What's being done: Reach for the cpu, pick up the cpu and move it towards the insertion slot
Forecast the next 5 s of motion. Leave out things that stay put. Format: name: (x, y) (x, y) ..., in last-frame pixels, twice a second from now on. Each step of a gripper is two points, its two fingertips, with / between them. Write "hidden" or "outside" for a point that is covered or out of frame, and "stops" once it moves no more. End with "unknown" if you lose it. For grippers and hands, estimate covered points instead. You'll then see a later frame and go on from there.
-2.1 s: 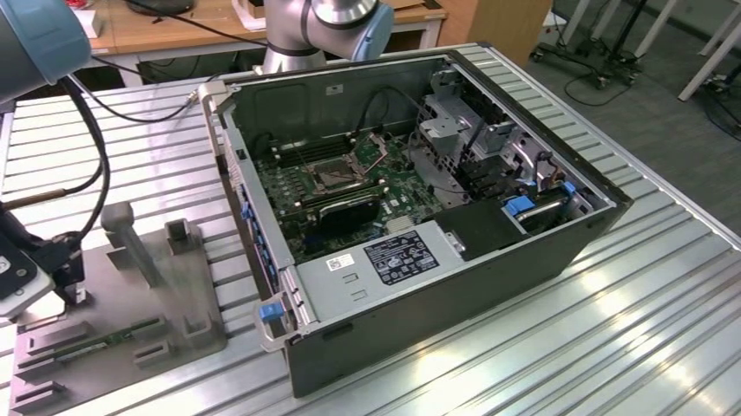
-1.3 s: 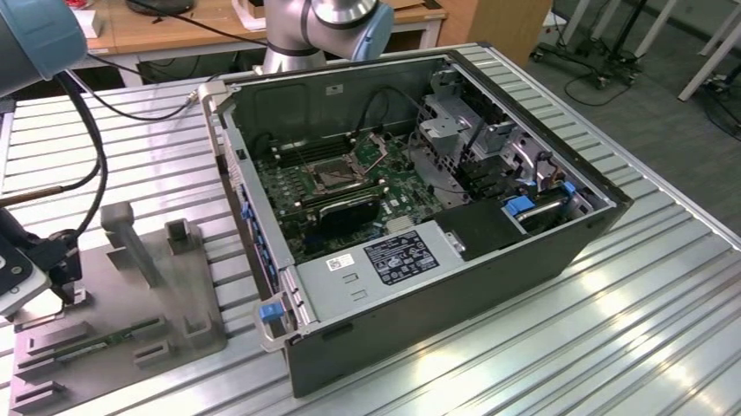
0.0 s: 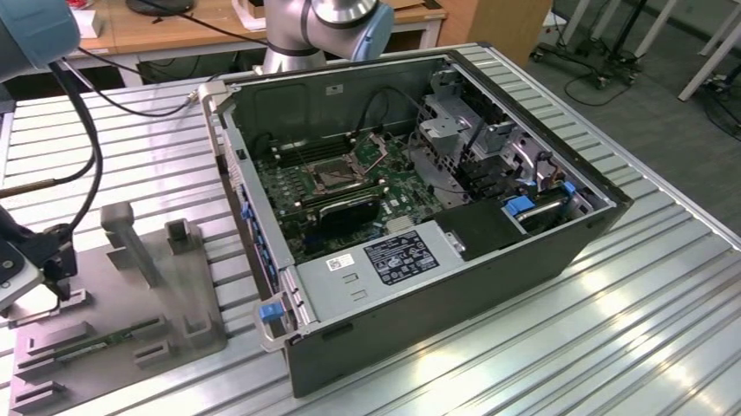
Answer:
silver square CPU: (34, 299) (32, 297) (30, 296) (28, 294) (26, 292) (25, 291) (23, 290) (22, 289) (21, 288) stops

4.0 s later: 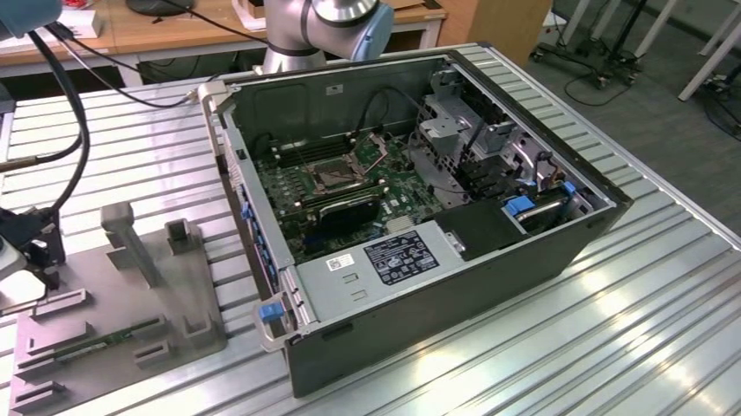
silver square CPU: (21, 288) (19, 286) (17, 284) (16, 283) (14, 281) (11, 279) (9, 277) (7, 275) (5, 273) stops
gripper: (162, 295)/(121, 302) (161, 294)/(120, 301) (161, 293)/(120, 300) (160, 291)/(119, 298) (159, 289)/(117, 296) (158, 287)/(116, 294) (157, 285)/(115, 292) (157, 283)/(114, 290) (156, 281)/(113, 288) stops

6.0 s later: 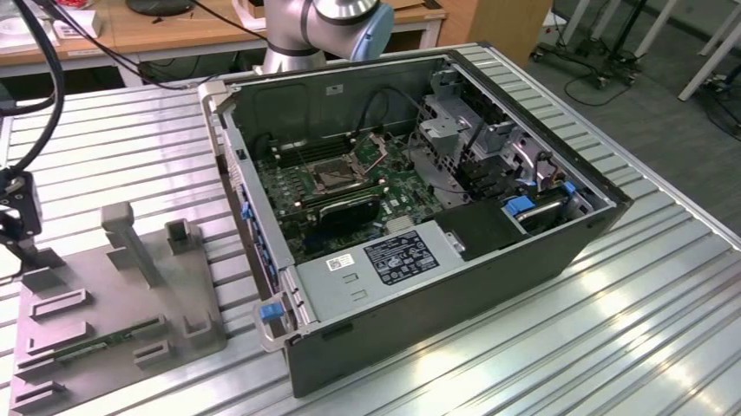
gripper: (152, 274)/(108, 281) (152, 272)/(108, 280) (151, 270)/(106, 278) (150, 268)/(105, 276) (149, 266)/(104, 273) (149, 264)/(103, 272) (148, 263)/(103, 270) (147, 261)/(102, 268) stops

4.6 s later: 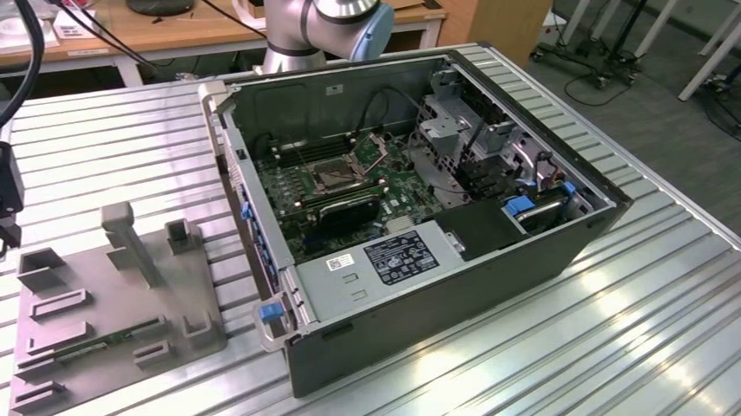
gripper: (146, 258)/(100, 265) (146, 256)/(99, 264) (145, 255)/(99, 263) (144, 253)/(98, 261) (144, 252)/(97, 260) (143, 251)/(96, 258) (143, 249)/(95, 256) (141, 246)/(94, 254) stops

